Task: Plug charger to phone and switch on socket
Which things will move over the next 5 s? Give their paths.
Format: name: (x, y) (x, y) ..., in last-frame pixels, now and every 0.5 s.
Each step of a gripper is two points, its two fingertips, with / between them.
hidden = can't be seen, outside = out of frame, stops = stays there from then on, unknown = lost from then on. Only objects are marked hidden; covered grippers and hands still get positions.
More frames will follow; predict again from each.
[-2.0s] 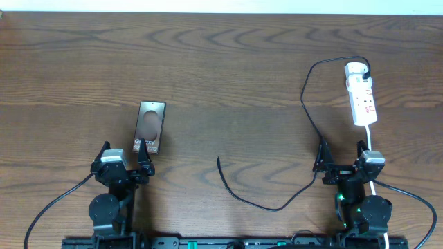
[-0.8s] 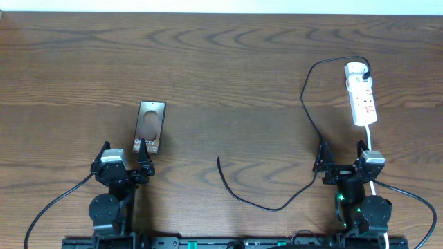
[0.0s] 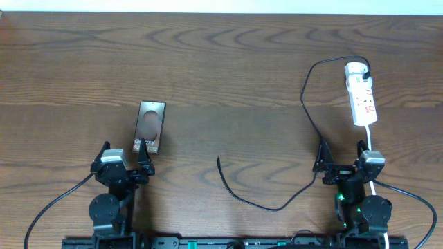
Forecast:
robot's left gripper: (113, 142)/(144, 141) (113, 142)/(144, 141) (113, 142)/(144, 141) (112, 142)/(144, 141) (101, 127)/(137, 127) (89, 64)/(127, 61) (114, 75)/(144, 72) (124, 94)/(146, 92) (123, 105)/(153, 103) (128, 123)/(160, 122) (132, 124)/(162, 125)

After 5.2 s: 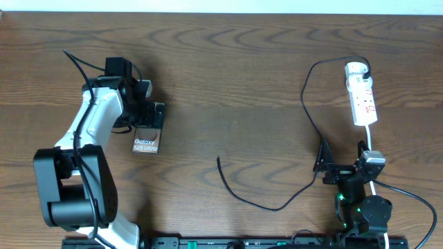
robot's left gripper: (132, 121)/(162, 123) (135, 123)/(164, 124) (136, 122)/(165, 123) (136, 123)/(165, 126) (136, 123)/(164, 128) (139, 123)/(167, 130) (138, 123)/(167, 127) (136, 125)/(165, 129) stops

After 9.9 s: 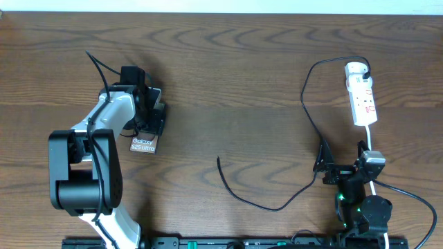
Galaxy smartphone: (148, 127) (144, 118) (153, 113) (181, 102) (184, 96) (185, 91) (185, 90) (185, 90) (189, 93) (192, 100) (191, 117)
robot's left gripper: (140, 125)/(161, 129) (134, 113)/(157, 118) (145, 111)/(168, 112) (179, 107)/(190, 93) (185, 109)/(183, 81) (187, 107)/(182, 79) (187, 107)/(182, 80) (187, 107)/(182, 79) (187, 107)/(181, 79) (198, 113)/(196, 86) (192, 133)/(192, 108)
robot's right gripper: (323, 140)/(358, 142) (323, 140)/(358, 142) (323, 140)/(358, 142) (323, 140)/(358, 142) (323, 140)/(358, 142) (323, 140)/(358, 142) (323, 140)/(358, 142) (323, 140)/(357, 142) (316, 140)/(347, 135) (312, 106)/(340, 116) (282, 90)/(301, 106)

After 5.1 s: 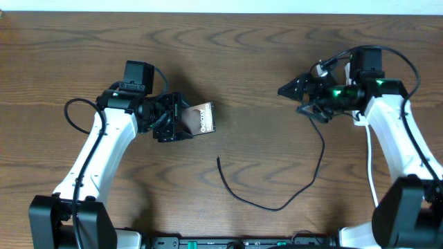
Galaxy smartphone: (191, 121) (179, 129) (172, 133) (176, 133) (188, 131) (194, 131) (197, 132) (199, 133) stops
robot's left gripper: (190, 133)/(190, 108) (179, 141)/(179, 116) (170, 146)/(171, 121) (175, 146)/(175, 122) (188, 142)/(190, 117) (194, 142)/(195, 117) (199, 143)/(200, 118) stops
robot's right gripper: (279, 92)/(295, 109) (258, 98)/(275, 115) (222, 114)/(241, 118) (209, 122)/(230, 123) (202, 126)/(223, 126) (196, 126)/(218, 126) (197, 126)/(212, 126) (198, 127)/(209, 127) (199, 127)/(209, 127) (199, 129)/(206, 129) (203, 128)/(204, 128)

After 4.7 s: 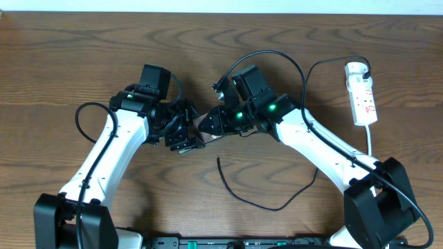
Galaxy smartphone: (201, 132) (202, 135) (212, 118) (234, 76) (231, 58) (214, 57) (199, 62) (191, 63) (190, 63) (187, 63) (175, 63)
robot's left gripper: (202, 143)/(200, 118) (200, 132)/(199, 123) (205, 130)/(206, 102) (204, 89)/(214, 63) (205, 71)/(215, 51) (192, 72)/(196, 53) (184, 64)/(183, 43) (182, 62)/(180, 43) (177, 54)/(176, 50) (177, 54)/(177, 53) (176, 54)/(176, 54)
robot's right gripper: (200, 128)/(206, 128) (204, 131)/(205, 131) (216, 118)/(216, 118) (252, 76)/(252, 76) (238, 51)/(238, 51) (222, 56)/(222, 57) (201, 63)/(201, 63) (200, 63)/(200, 63) (199, 64)/(199, 64) (199, 64)/(199, 65) (193, 58)/(195, 83)

